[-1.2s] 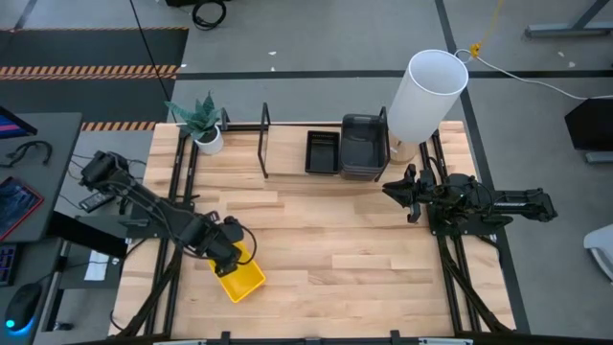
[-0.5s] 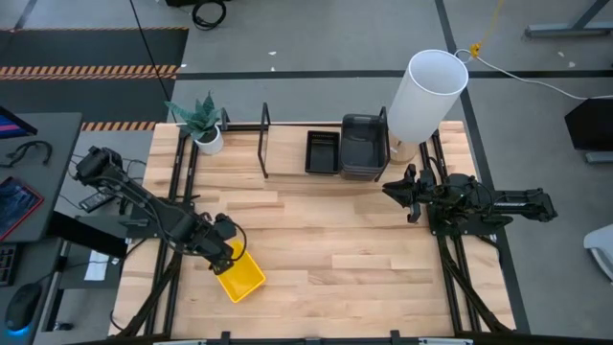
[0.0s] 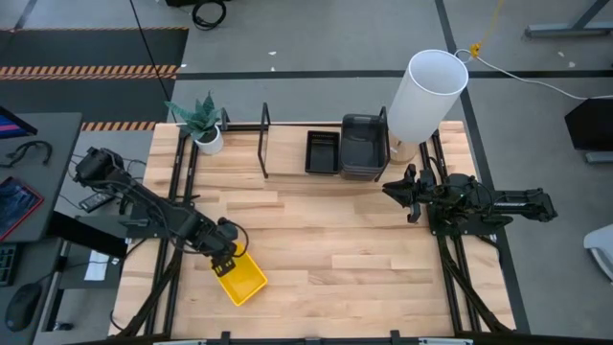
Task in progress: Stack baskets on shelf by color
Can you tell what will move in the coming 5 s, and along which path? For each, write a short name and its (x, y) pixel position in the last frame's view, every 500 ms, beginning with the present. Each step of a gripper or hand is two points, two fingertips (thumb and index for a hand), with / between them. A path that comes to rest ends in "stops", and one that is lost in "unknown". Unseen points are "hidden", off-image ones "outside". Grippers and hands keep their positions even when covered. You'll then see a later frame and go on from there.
yellow plastic basket: (239, 275) (251, 259) (262, 243) (270, 233) (271, 231) (272, 230) (275, 217) (280, 196) (284, 171) (286, 154) (285, 156)
robot's left gripper: (222, 251)/(226, 260) (232, 242)/(232, 243) (263, 218)/(263, 220) (266, 204)/(266, 213) (273, 232)/(276, 243) (276, 246)/(279, 259) (272, 250)/(272, 253) (274, 229)/(274, 230) (283, 196)/(283, 197) (287, 174)/(287, 175) (287, 167)/(288, 175)

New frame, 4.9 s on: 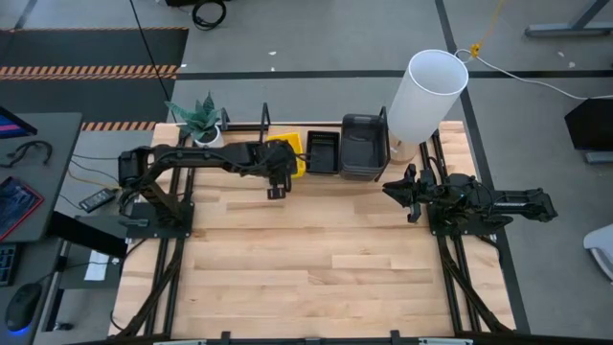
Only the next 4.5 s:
human hand: outside outside outside outside outside outside outside outside (0, 327)/(16, 310) (1, 312)/(21, 290)
robot's left gripper: (286, 169)/(287, 176) (286, 164)/(287, 174) (285, 159)/(286, 167) (259, 174)/(260, 176) (246, 186)/(246, 186) stops

